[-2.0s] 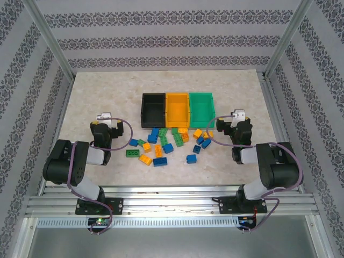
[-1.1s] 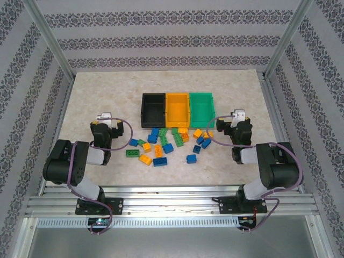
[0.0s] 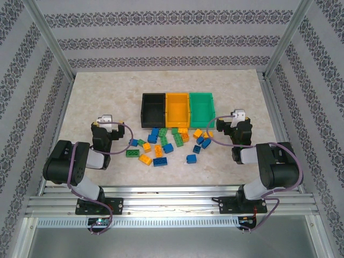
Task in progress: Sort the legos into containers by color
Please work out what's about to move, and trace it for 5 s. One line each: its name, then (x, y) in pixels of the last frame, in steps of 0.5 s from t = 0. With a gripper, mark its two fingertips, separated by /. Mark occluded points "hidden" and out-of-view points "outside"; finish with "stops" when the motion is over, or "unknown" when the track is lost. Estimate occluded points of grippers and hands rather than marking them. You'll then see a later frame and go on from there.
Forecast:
robot's left gripper: (100, 122)/(119, 122) (89, 117)/(110, 114) (105, 122)/(121, 118) (128, 138)/(143, 134) (137, 138)/(154, 138) (143, 137)/(156, 138) (146, 138)/(158, 141) (149, 138)/(156, 140) (148, 133)/(155, 134) (163, 113)/(170, 114) (170, 108)/(181, 109)
robot's right gripper: (222, 117)/(240, 117) (226, 113)/(245, 114) (218, 108)/(231, 112) (189, 111)/(204, 113) (183, 125)/(200, 122) (188, 125)/(206, 123) (200, 122)/(217, 124) stops

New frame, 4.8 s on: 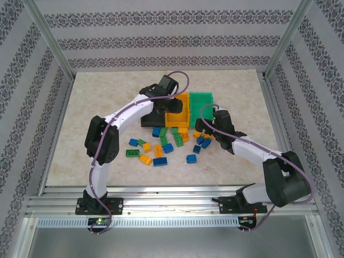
orange square brick: (185, 137) (185, 137) (185, 137) hidden hidden hidden hidden hidden hidden (154, 109) (154, 109)
robot's left gripper: (171, 108)/(178, 109) (168, 116)/(179, 118) (174, 134)/(184, 137) (183, 131)/(193, 135) (180, 132)/(190, 137) (180, 134)/(190, 138) (182, 135)/(189, 138) (177, 126)/(185, 128) (146, 108)/(154, 108) (143, 111)/(157, 111) (136, 122)/(149, 122)
robot's right gripper: (200, 122)/(217, 125) (199, 121)/(216, 124) (202, 121)/(219, 124) (203, 121)/(220, 125) (203, 120)/(219, 124) (203, 120)/(219, 125) (203, 120)/(219, 125) (203, 120)/(219, 125) (199, 122)/(216, 126) (192, 125)/(209, 126) (182, 129)/(199, 126)

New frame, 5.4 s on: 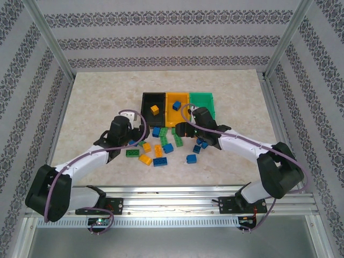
long green brick: (178, 140) (178, 140) (178, 140) hidden hidden hidden hidden (201, 109) stops
robot's left gripper: (134, 126)/(147, 127) (133, 129)/(146, 130) (134, 129)/(146, 130) (134, 129)/(146, 130) (134, 129)/(146, 130) (135, 130)/(147, 131) (135, 131)/(147, 132) (142, 130)/(153, 131) (148, 141)/(159, 142) (155, 138)/(166, 140) (157, 137)/(168, 139)
robot's right gripper: (178, 128)/(191, 128) (175, 138)/(186, 137) (174, 140)/(180, 138) (181, 139)/(185, 138) (203, 113)/(207, 114) (201, 109)/(209, 110) (198, 114)/(208, 115) (198, 121)/(208, 121) (198, 124)/(208, 123) (200, 122)/(210, 121) (200, 121)/(210, 121)

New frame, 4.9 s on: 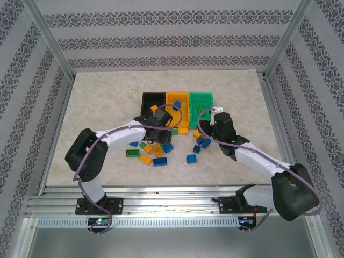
green brick: (163, 141) (163, 141) (163, 142) (163, 142) hidden hidden hidden (203, 120) stops
robot's left gripper: (156, 137)/(167, 139) (157, 138)/(167, 140) (159, 140)/(169, 141) (161, 140)/(167, 141) (169, 129)/(175, 130) (195, 102)/(201, 104) (194, 105)/(204, 107) (169, 122)/(179, 123) (146, 133)/(156, 133) (139, 141)/(148, 140) (137, 144)/(145, 143)
robot's right gripper: (200, 121)/(210, 121) (200, 121)/(210, 121) (200, 122)/(210, 121) (200, 122)/(210, 121) (201, 122)/(210, 121) (212, 121)/(222, 123) (211, 121)/(221, 123) (208, 124)/(217, 126) (200, 127)/(210, 128) (207, 135)/(216, 136) (203, 133)/(212, 134)

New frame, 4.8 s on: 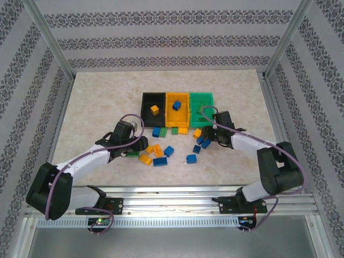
robot's left gripper: (137, 144)/(146, 142) (137, 144)/(146, 143) (136, 143)/(145, 141) (138, 149)/(146, 146) (139, 148)/(147, 145) (140, 149)/(148, 146) (137, 148)/(147, 144) (139, 151)/(149, 148) (141, 150)/(152, 149) (142, 151)/(152, 151) (146, 150)/(155, 150)
robot's right gripper: (204, 133)/(213, 134) (202, 133)/(211, 135) (202, 130)/(209, 130) (167, 112)/(175, 112) (148, 104)/(157, 103) (163, 119)/(172, 118) (183, 137)/(192, 135) (192, 141)/(202, 139) (193, 140)/(203, 139) (190, 135)/(200, 134) (190, 135)/(200, 134)

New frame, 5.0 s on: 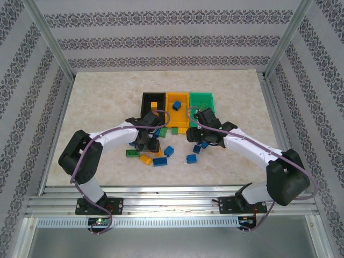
long orange brick: (159, 150) (159, 150) (159, 150) (159, 150) (159, 150) (159, 150) (159, 150) (159, 150) (160, 152) (161, 147) (163, 141)
robot's left gripper: (146, 150)/(155, 150) (148, 148)/(154, 149) (152, 134)/(158, 134) (151, 107)/(158, 107) (148, 105)/(159, 107) (139, 118)/(150, 118) (135, 130)/(145, 128) (136, 130)/(146, 128) (135, 132)/(144, 130) (134, 133)/(144, 131) (136, 135)/(146, 133)
robot's right gripper: (190, 135)/(200, 134) (190, 134)/(200, 134) (189, 133)/(199, 133) (185, 135)/(195, 134) (172, 142)/(182, 141) (159, 146)/(168, 143) (152, 150)/(162, 147) (155, 151)/(165, 148) (151, 151)/(161, 149) (154, 152)/(159, 150) (156, 144)/(162, 143)

